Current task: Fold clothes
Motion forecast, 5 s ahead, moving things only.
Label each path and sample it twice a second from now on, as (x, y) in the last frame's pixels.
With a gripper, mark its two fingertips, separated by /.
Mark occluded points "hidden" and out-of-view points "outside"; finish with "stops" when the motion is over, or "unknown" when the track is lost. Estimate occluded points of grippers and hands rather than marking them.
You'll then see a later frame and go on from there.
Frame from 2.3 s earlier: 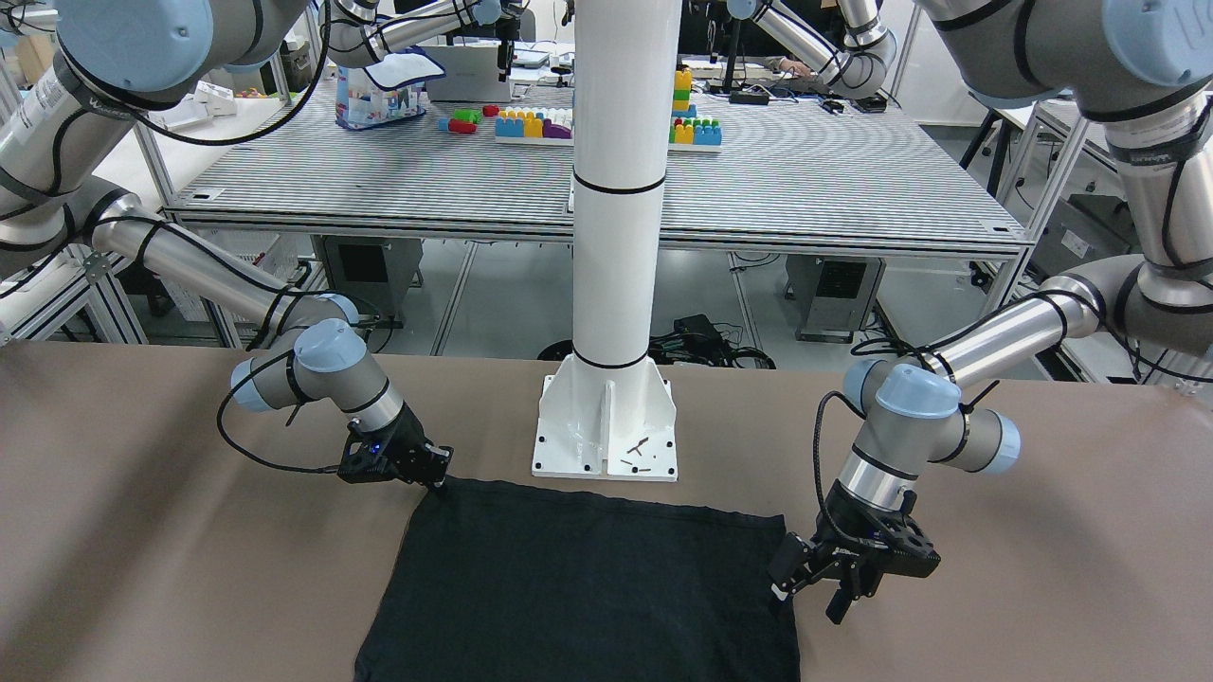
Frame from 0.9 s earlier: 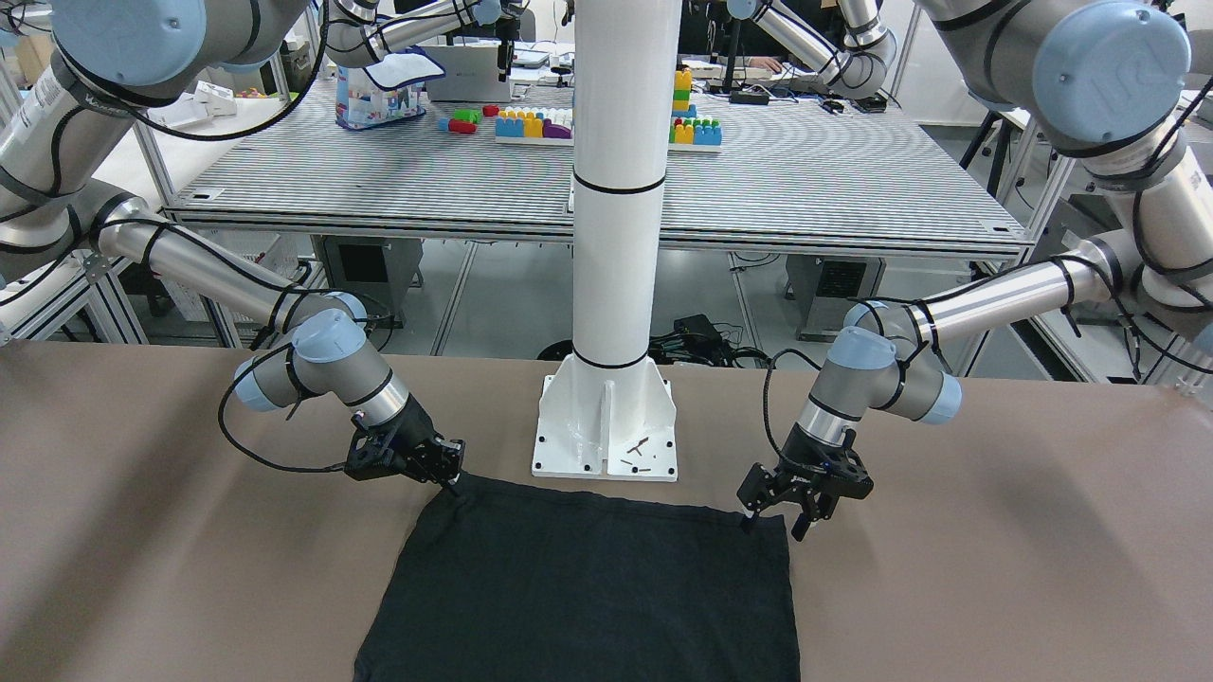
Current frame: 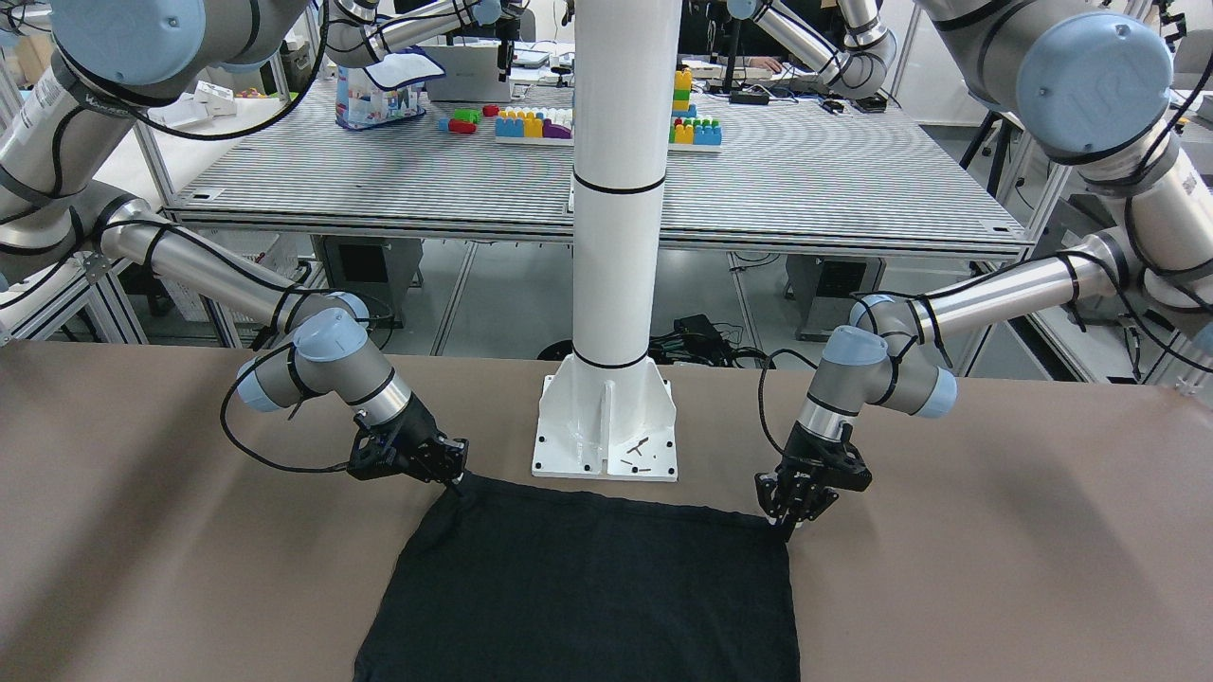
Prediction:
black T-shirt: (589, 587) (583, 584) (577, 578) (581, 558) (583, 548) (582, 578) (580, 608) (578, 636) (576, 646) (573, 656) (572, 662)
left gripper: (455, 489)/(462, 481) (459, 470)/(465, 462) (460, 445)/(465, 437) (452, 420)/(456, 411) (438, 414)/(443, 404) (405, 483)/(411, 472) (371, 551)/(380, 541) (341, 612)/(352, 601) outside outside outside
right gripper: (777, 532)/(785, 538) (766, 508)/(772, 513) (753, 476)/(760, 481) (758, 440)/(764, 445) (767, 424)/(773, 430) (789, 489)/(797, 495) (812, 553)/(822, 560) (832, 610)/(843, 618) outside outside outside

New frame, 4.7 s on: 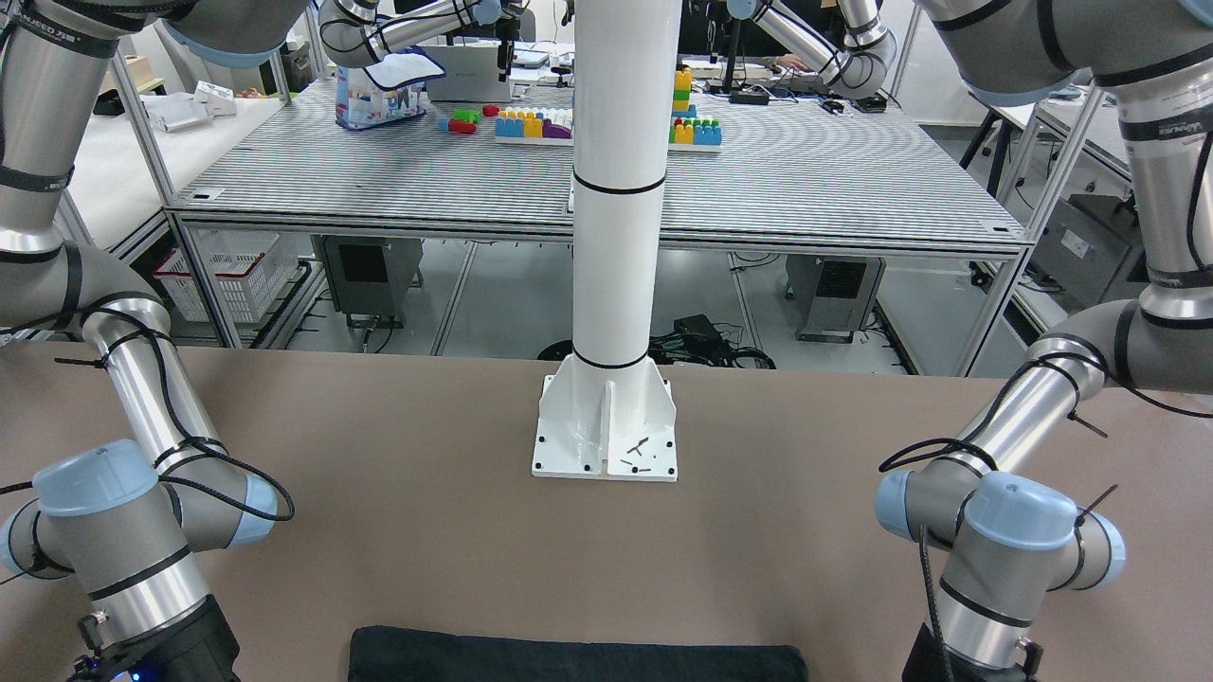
black T-shirt: (572, 661) (571, 662) (570, 663) (569, 663) (569, 663) (569, 663) (569, 663) (568, 663) (567, 663) (565, 663) (556, 636)
left gripper: outside outside outside outside (343, 680)/(379, 671) (345, 669)/(373, 657) (346, 651)/(367, 640) (336, 646)/(385, 634) (354, 644)/(386, 633) (373, 642)/(387, 631) (429, 564)/(440, 554)

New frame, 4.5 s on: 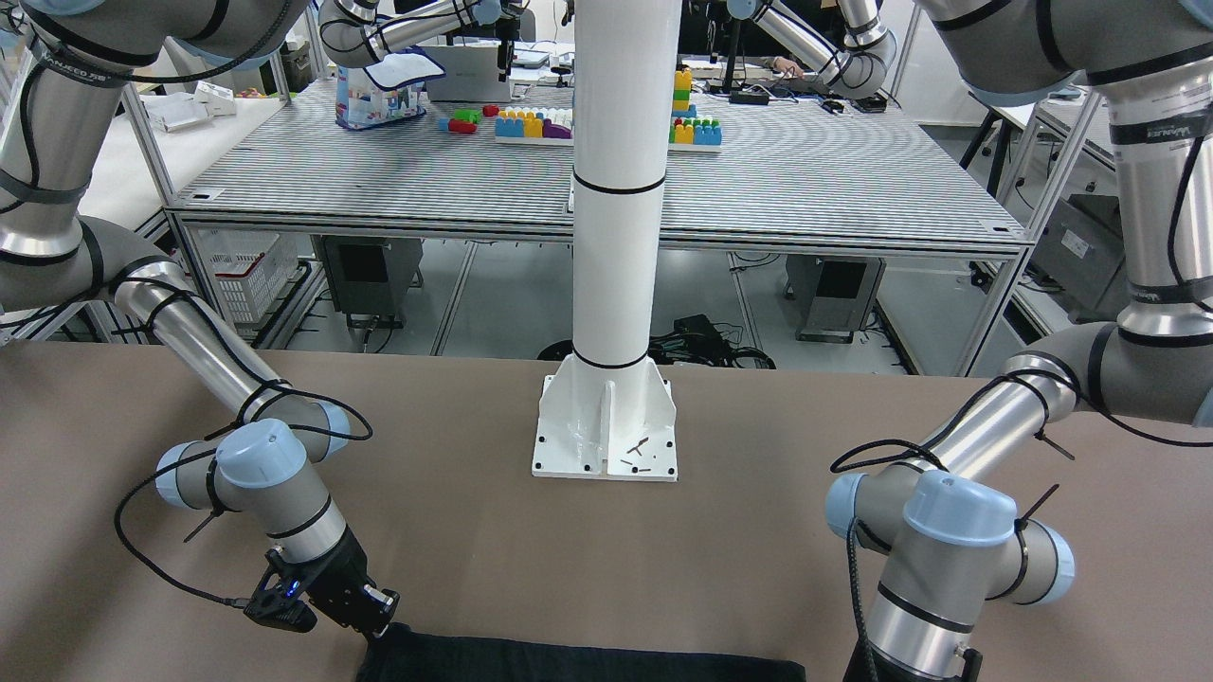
black T-shirt: (565, 663) (556, 636) (547, 609) (544, 600) (544, 601) (544, 601) (544, 601) (544, 601) (545, 602) (548, 603) (556, 607)
left gripper: (373, 642)/(387, 631) (430, 563)/(441, 553) (487, 484)/(495, 476) (495, 468)/(517, 456) (474, 496)/(510, 481) (453, 526)/(498, 512) (432, 556)/(487, 542) (426, 566)/(483, 554) (423, 570)/(480, 559) stops

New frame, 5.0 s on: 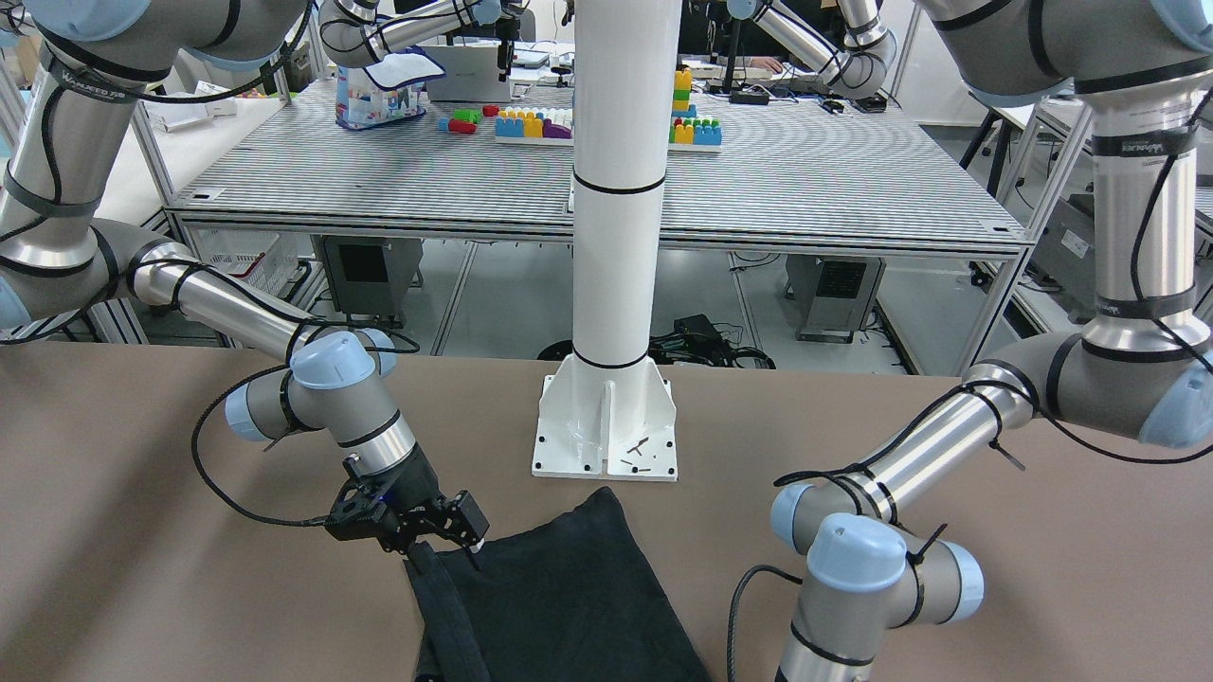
black T-shirt: (555, 606) (564, 616) (573, 626) stops
left gripper: (417, 574)/(478, 563) (415, 578)/(476, 564) (413, 581)/(474, 566) (417, 597)/(484, 582) (421, 615)/(496, 600) (413, 670)/(506, 667) outside outside outside outside outside

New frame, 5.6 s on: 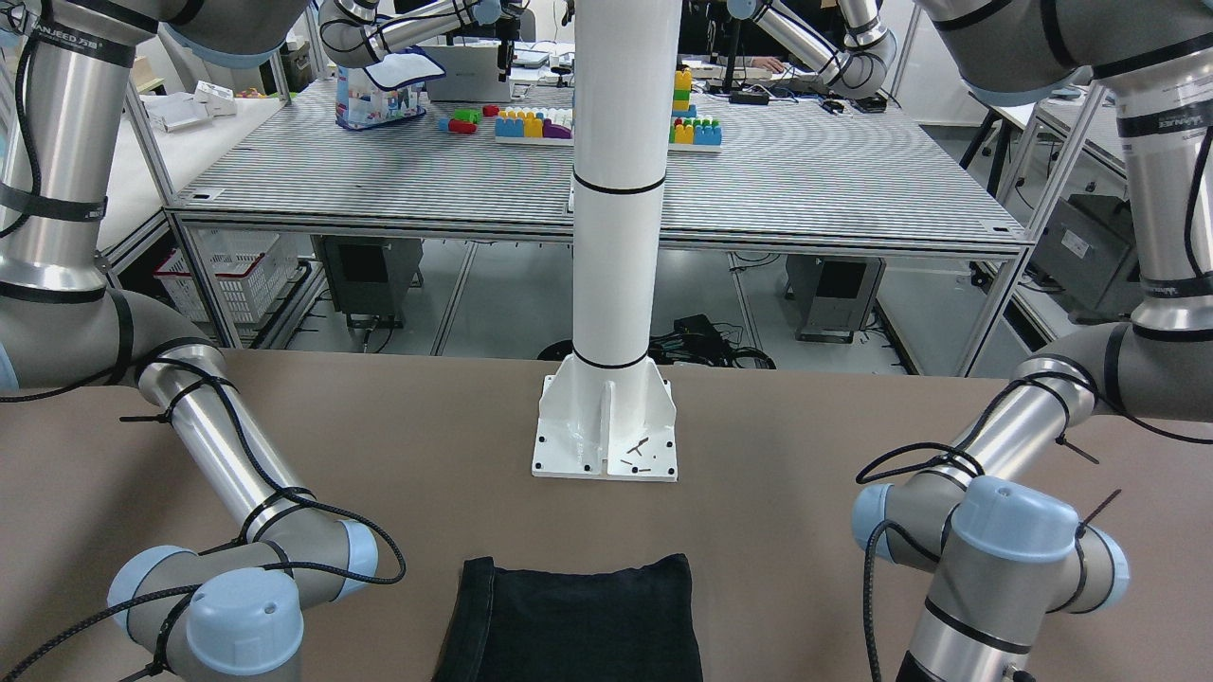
black T-shirt: (572, 627) (572, 627) (566, 627) (560, 627) (548, 627) (548, 627) (548, 627) (548, 627) (542, 626) stops
left gripper: outside outside outside outside outside outside outside (351, 680)/(432, 680) (333, 680)/(415, 678) (313, 680)/(395, 673) (324, 663)/(401, 653)

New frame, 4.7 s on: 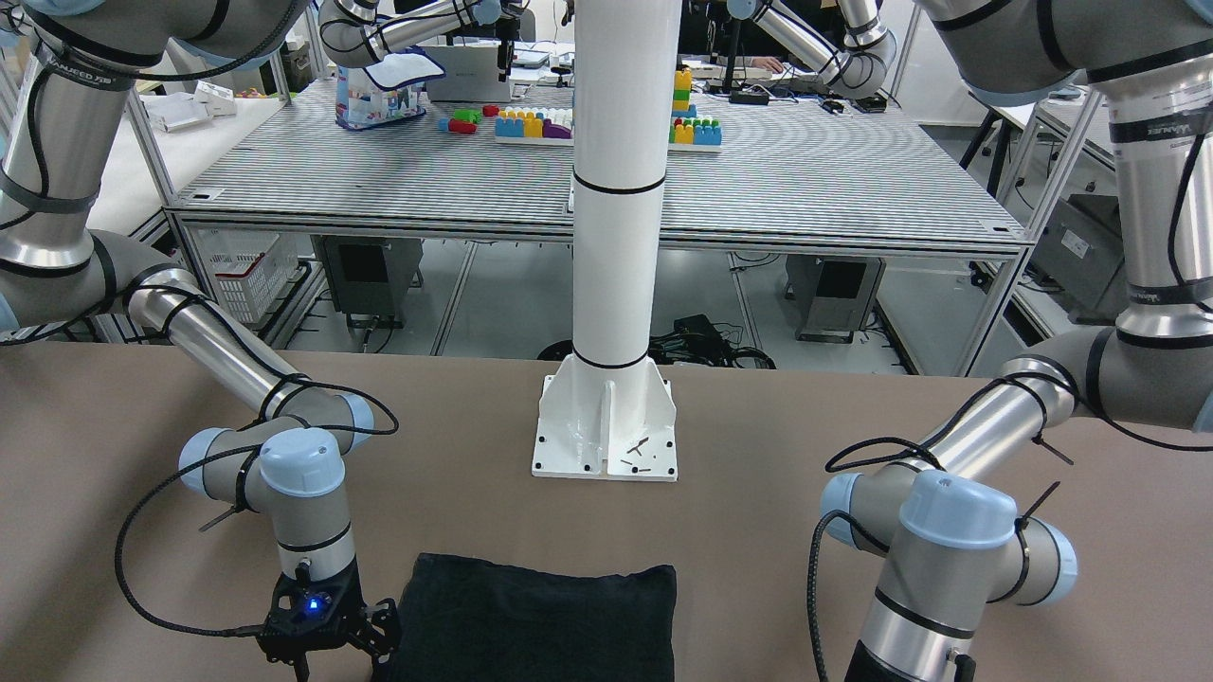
black T-shirt: (533, 625) (533, 625) (533, 625) (533, 625) (539, 627) (555, 630) (569, 633) (571, 632) stops
left gripper: (303, 680)/(385, 671) (343, 645)/(417, 636) (381, 616)/(447, 609) (415, 601)/(474, 595) (447, 594)/(494, 589) (478, 598)/(506, 592) (506, 601)/(517, 595) (506, 601)/(517, 593) (504, 586)/(515, 578) stops
right gripper: outside outside outside outside outside outside outside outside outside (691, 658)/(752, 662) (679, 606)/(731, 618)

